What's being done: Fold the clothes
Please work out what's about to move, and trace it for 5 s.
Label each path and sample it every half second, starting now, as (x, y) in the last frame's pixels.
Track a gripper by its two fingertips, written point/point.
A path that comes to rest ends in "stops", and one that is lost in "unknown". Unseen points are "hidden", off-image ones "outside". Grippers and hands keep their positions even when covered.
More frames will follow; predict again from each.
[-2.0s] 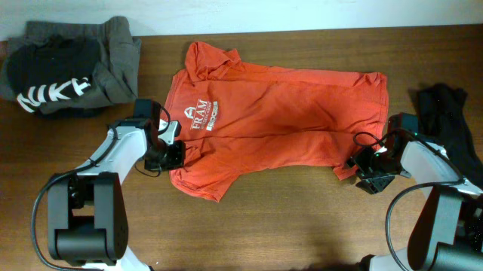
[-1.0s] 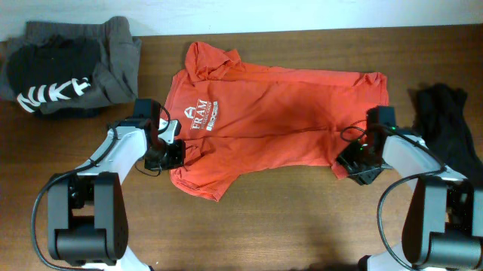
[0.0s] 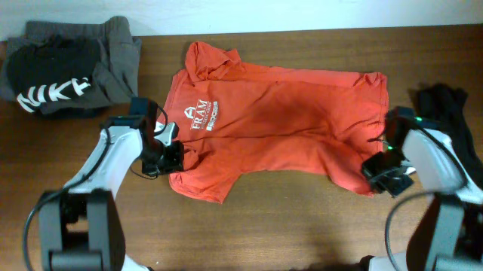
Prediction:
robot's left gripper: (181, 171)/(181, 171) (172, 180)/(172, 180) (169, 159)/(169, 159) (161, 128)/(161, 128) (168, 107)/(168, 107) (163, 103)/(179, 99) (162, 90)/(184, 87) (163, 31)/(196, 31) (185, 33)/(214, 35) (198, 54)/(222, 55) (197, 65)/(220, 64)
robot's right gripper: (372, 192)/(372, 192) (401, 187)/(401, 187) (401, 187)/(401, 187) (402, 170)/(402, 171) (391, 154)/(391, 154) (371, 130)/(388, 150) (370, 111)/(400, 133) (376, 62)/(408, 81) (359, 69)/(388, 85) (356, 77)/(385, 92) (356, 75)/(385, 91)

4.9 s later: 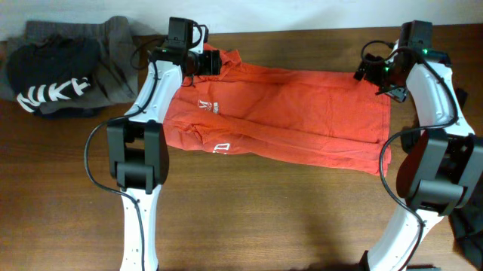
robot's left gripper: (197, 64)/(220, 64) (197, 64)/(220, 63) (202, 69)/(217, 68) (202, 69)/(216, 69) (202, 70)/(216, 69) (202, 70)/(216, 69) (202, 70)/(216, 69) (202, 70)/(216, 69) (210, 70)/(211, 70) (211, 67)/(211, 67) (209, 71)/(209, 71)
robot's right gripper: (356, 75)/(385, 91) (355, 76)/(383, 92) (357, 68)/(381, 80) (354, 75)/(375, 87) (367, 72)/(383, 89) (368, 68)/(383, 86) (365, 74)/(379, 90) (368, 77)/(376, 86) (377, 79)/(377, 79) (380, 82)/(380, 82) (378, 93)/(378, 93)

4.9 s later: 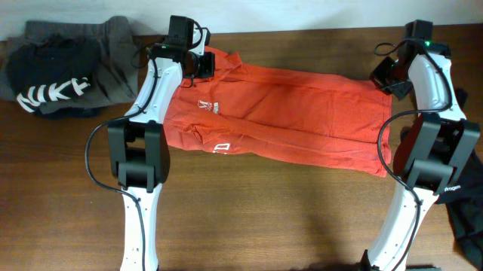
orange-red T-shirt: (272, 113) (269, 116) (268, 119) (266, 122) stops
robot's left gripper: (210, 69)/(210, 69) (193, 71)/(193, 71) (190, 80)/(190, 80) (188, 94)/(188, 94) (187, 101)/(187, 101) (177, 110)/(182, 109) (171, 110)/(186, 109) (173, 100)/(198, 98) (183, 95)/(215, 96) stops
robot's right gripper: (379, 89)/(379, 89) (378, 98)/(378, 99) (387, 99)/(387, 100) (391, 110)/(392, 110) (394, 121)/(394, 121) (393, 127)/(397, 129) (379, 125)/(415, 140) (395, 115)/(433, 126) (378, 129)/(411, 137) (367, 141)/(397, 149) (366, 138)/(382, 144)

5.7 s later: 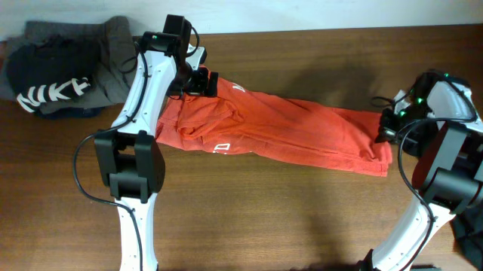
robot's right gripper: (379, 141)/(379, 142) (389, 131)/(390, 131) (344, 126)/(352, 126) (331, 123)/(348, 124) (365, 113)/(397, 126) (348, 119)/(373, 131) (350, 122)/(358, 127) (346, 116)/(346, 117) (307, 110)/(323, 118) (319, 112)/(344, 124) (326, 135)/(351, 143)

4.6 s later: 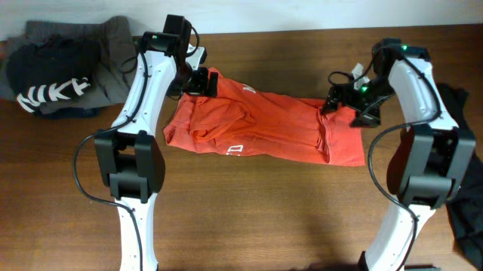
orange-red T-shirt: (260, 123) (260, 123) (260, 123) (261, 123) (261, 123) (261, 123) (261, 123) (261, 123) (264, 125) (272, 124) (270, 121)
robot's right gripper: (323, 116)/(352, 127) (328, 141)/(344, 146) (315, 152)/(319, 153) (318, 123)/(339, 129) (354, 122)/(386, 127) (342, 132)/(370, 136) (333, 134)/(358, 138) (331, 135)/(348, 139) (344, 136)/(347, 138) (365, 130)/(367, 131) (334, 125)/(338, 125)

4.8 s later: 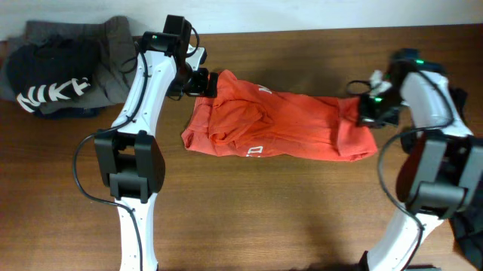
orange-red T-shirt: (274, 121) (265, 121) (258, 120) stops
robot's right gripper: (356, 125)/(357, 125) (309, 123)/(320, 122) (296, 122)/(318, 122) (355, 110)/(368, 114) (366, 122)/(366, 123) (368, 107)/(368, 107) (342, 108)/(342, 108) (293, 108)/(293, 108) (326, 101)/(327, 101) (288, 139)/(290, 139) (294, 115)/(315, 120)

